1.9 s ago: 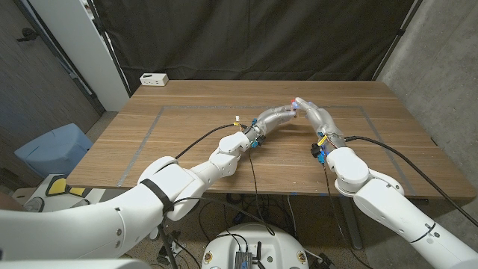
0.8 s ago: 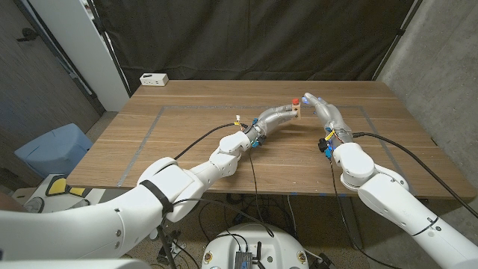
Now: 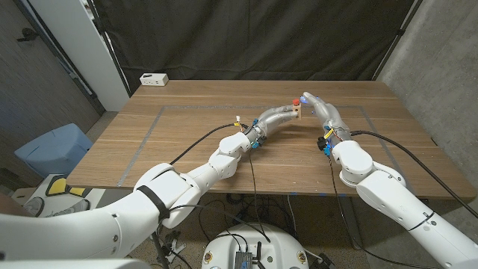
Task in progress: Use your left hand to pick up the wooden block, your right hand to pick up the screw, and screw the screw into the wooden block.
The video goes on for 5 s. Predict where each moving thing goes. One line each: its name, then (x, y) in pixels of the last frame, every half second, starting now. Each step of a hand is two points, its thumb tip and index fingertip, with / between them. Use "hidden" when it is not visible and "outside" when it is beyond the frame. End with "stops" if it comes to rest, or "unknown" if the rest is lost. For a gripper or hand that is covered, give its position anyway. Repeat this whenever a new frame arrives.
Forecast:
right robot hand: (313, 112)/(305, 93) (312, 113)/(303, 95) (311, 114)/(302, 96) (311, 115)/(302, 97) (311, 115)/(302, 97) (311, 116)/(302, 98) (309, 117)/(299, 99) (307, 117)/(297, 100) (310, 116)/(300, 98) (314, 114)/(305, 95) (316, 112)/(308, 93)

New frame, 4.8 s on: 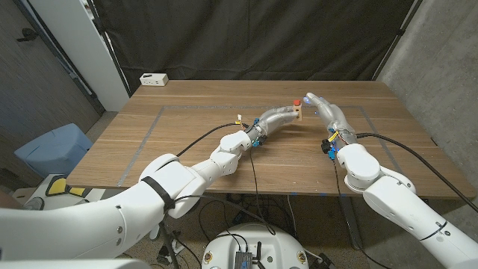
right robot hand: (316, 113)/(308, 94) (316, 111)/(308, 92) (315, 111)/(307, 91) (312, 111)/(304, 92) (311, 112)/(302, 93) (310, 113)/(302, 94) (310, 114)/(302, 95) (310, 115)/(302, 97) stops

